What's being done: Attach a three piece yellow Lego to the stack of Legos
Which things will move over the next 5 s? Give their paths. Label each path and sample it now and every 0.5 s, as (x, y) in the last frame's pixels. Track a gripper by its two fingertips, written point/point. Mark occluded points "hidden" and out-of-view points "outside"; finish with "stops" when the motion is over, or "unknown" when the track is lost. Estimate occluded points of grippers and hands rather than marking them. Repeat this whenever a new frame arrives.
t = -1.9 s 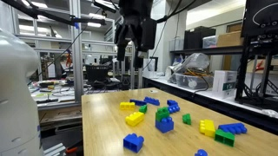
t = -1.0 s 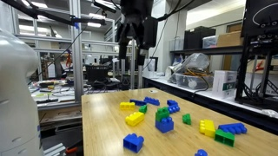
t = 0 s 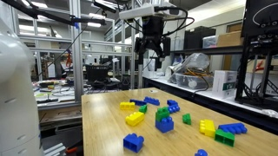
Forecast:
gripper: (159, 68)/(142, 65) (161, 80)/(143, 76) (160, 83)/(143, 80) (160, 83)/(144, 80) (159, 83)/(143, 79) (153, 83)/(138, 81) (148, 94)/(133, 91) (146, 106)/(132, 103) (144, 111)/(130, 108) (145, 112)/(132, 109) (147, 113)/(134, 110)

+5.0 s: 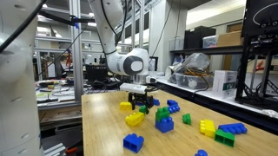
yellow three-stud Lego brick: (135, 119) (135, 119) (135, 119) (135, 119) (135, 119) (136, 115) (140, 105) (146, 86) (152, 75) (161, 70) (166, 75)
gripper: (147, 113)/(134, 110) (149, 113)/(136, 110) (148, 114)/(136, 110) (147, 115)/(135, 111) (146, 117)/(136, 114) (145, 117)/(136, 114) (149, 105)/(142, 102) (155, 86)/(147, 82) (163, 76)/(154, 71) (171, 72)/(163, 65) (178, 76)/(172, 66)

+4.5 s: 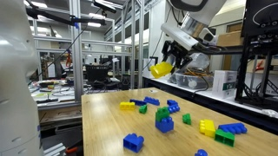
yellow three-stud Lego brick: (161, 70) (166, 76) (172, 82) (175, 86) (176, 86) (176, 85) (176, 85) (176, 85) (176, 87) (176, 97) (171, 102)
gripper: (172, 72)/(163, 65) (179, 77)/(172, 67) (183, 89)/(178, 77) (183, 92)/(180, 81) (184, 92)/(180, 80) (184, 92)/(180, 80) (184, 92)/(180, 80) (184, 92)/(180, 80) (184, 93)/(181, 82) (184, 103)/(181, 91) (178, 108)/(176, 96)

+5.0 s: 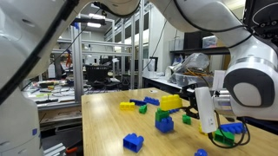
yellow three-stud Lego brick: (171, 102) (171, 105) (170, 108) (170, 109) (170, 110) (169, 110) (169, 110) (169, 109) (169, 110) stops
gripper: (178, 108)/(176, 96) (177, 111)/(175, 99) (177, 113)/(175, 101) (177, 114)/(175, 102) (176, 114)/(174, 103) stops

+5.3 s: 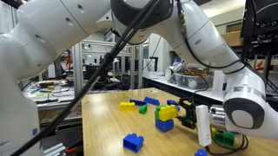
gripper: (174, 117)/(172, 106) (174, 117)/(172, 106) (179, 124)/(175, 107) (187, 123)/(178, 106) (190, 109)/(179, 94) (182, 96)/(169, 83) (174, 96)/(162, 85) (168, 103)/(162, 98) (164, 103)/(164, 103) (168, 103)/(167, 103) (169, 106)/(169, 106)

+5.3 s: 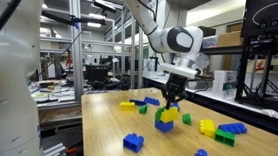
yellow three-stud Lego brick: (169, 115) (169, 115) (168, 115) (167, 114) (166, 113) (164, 111) (163, 110) (162, 109) (160, 108) (158, 107) (158, 107)
blue and green Lego stack: (163, 120) (163, 120) (162, 119) (161, 118) (161, 117) (159, 116) (158, 114) (157, 114) (155, 112) (153, 111) (153, 111)
gripper: (168, 109)/(168, 109) (168, 111)/(168, 111) (167, 110)/(167, 110) (167, 110)/(167, 110) (167, 109)/(167, 109) (164, 107)/(164, 107) (163, 105)/(163, 105) (162, 106)/(162, 106) (160, 105)/(160, 105) (156, 104)/(153, 103) (161, 102)/(150, 97)

